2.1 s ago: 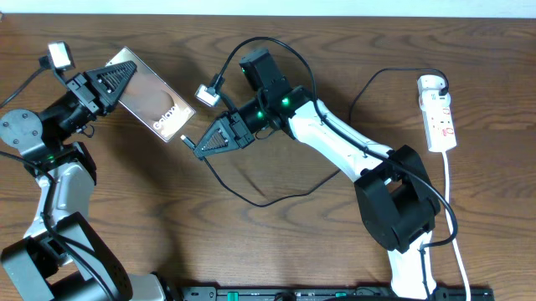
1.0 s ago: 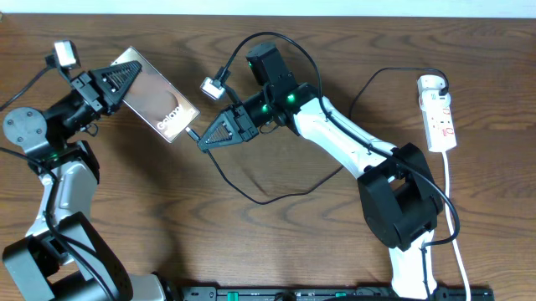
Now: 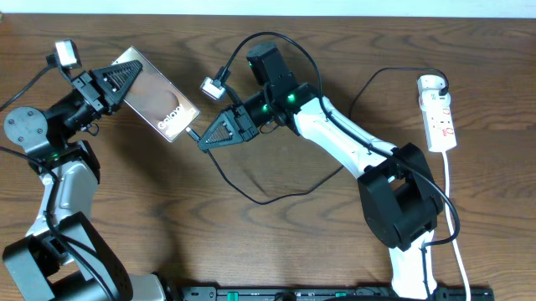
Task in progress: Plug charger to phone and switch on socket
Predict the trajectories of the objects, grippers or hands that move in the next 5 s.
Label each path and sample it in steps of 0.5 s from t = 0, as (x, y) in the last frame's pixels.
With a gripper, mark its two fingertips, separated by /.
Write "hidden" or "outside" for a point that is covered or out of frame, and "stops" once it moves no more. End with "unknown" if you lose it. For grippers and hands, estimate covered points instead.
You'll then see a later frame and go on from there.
Galaxy phone: (153, 94) (154, 94) (156, 92) (157, 91) (164, 92) (172, 93) (154, 91) (136, 94) (150, 118) (166, 154) (171, 170)
black charger cable: (332, 175) (333, 175) (335, 174) (336, 174) (337, 173) (337, 172) (335, 169) (328, 165) (332, 170) (344, 189) (347, 199)
robot's left gripper: (139, 65)/(139, 64) (139, 62)/(139, 62) (140, 62)/(140, 61) (145, 62)/(145, 62) (151, 58)/(151, 58) (161, 62)/(161, 62) (137, 62)/(137, 62) (119, 65)/(119, 65) (140, 97)/(140, 96) (150, 142)/(150, 141) (157, 160)/(157, 159)
robot's right gripper: (201, 145)/(201, 145) (199, 142)/(199, 142) (205, 135)/(205, 135) (205, 134)/(205, 134) (206, 134)/(206, 134) (209, 135)/(204, 131) (215, 127)/(209, 122) (248, 101)/(264, 105) (277, 63)/(314, 54) (284, 60)/(328, 47) (285, 63)/(330, 49)

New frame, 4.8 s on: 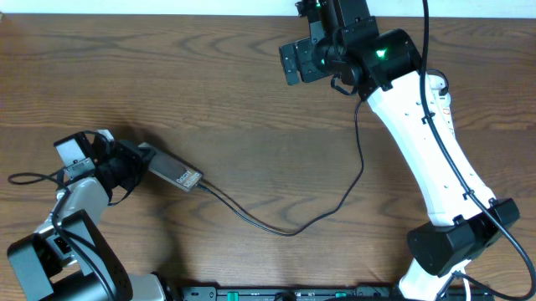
Galaxy phone: (168, 166) (173, 174) (174, 176) (183, 173) stops
black charger cable: (346, 196) (349, 203) stops
robot's left gripper: (152, 151)/(152, 150) (159, 165)/(159, 164) (156, 172)/(160, 164) (156, 175)/(161, 163) (122, 137)/(143, 117) (108, 109)/(140, 101) (124, 81)/(164, 74) (142, 85)/(184, 78) (141, 90)/(182, 83) stops
robot's right gripper: (284, 61)/(328, 48) (285, 63)/(329, 50) (286, 64)/(330, 52) (286, 65)/(330, 53) (290, 69)/(335, 57) (370, 21)/(420, 21) (443, 46)/(485, 60) (425, 80)/(463, 92) (419, 90)/(455, 102) (413, 92)/(448, 98) (422, 93)/(457, 100)

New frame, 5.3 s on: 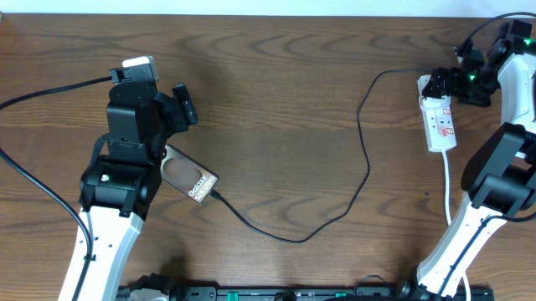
robot's left gripper: (141, 94)/(183, 86) (141, 94)/(183, 87) (141, 97)/(183, 89) (142, 98)/(183, 90) (142, 98)/(183, 90) (142, 98)/(183, 90) (142, 98)/(183, 90) (142, 98)/(183, 91) (119, 135)/(166, 127) (107, 152)/(152, 146) (138, 166)/(175, 161)
robot's right gripper: (423, 93)/(457, 100) (414, 103)/(445, 110) (414, 100)/(444, 108) (414, 102)/(443, 110) (415, 101)/(443, 111) (438, 92)/(470, 105) (458, 62)/(495, 85) (456, 58)/(494, 81) stops

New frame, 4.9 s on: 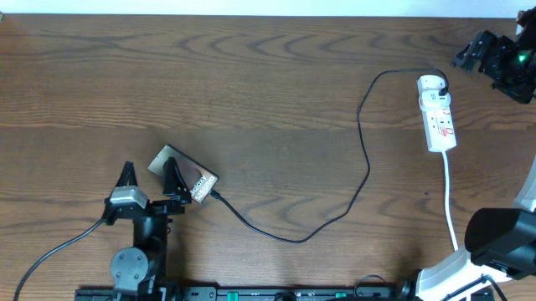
robot's left gripper: (134, 163)/(172, 159) (147, 174)/(183, 169) (141, 175)/(176, 168) stops
robot's right gripper: (456, 58)/(494, 81) (456, 58)/(494, 81) (456, 58)/(494, 81) (456, 58)/(494, 81) (456, 58)/(494, 81) (434, 18)/(482, 25) (366, 78)/(414, 69) (377, 146)/(425, 140) (383, 172)/(429, 169) (396, 170)/(444, 171) (396, 170)/(444, 171)

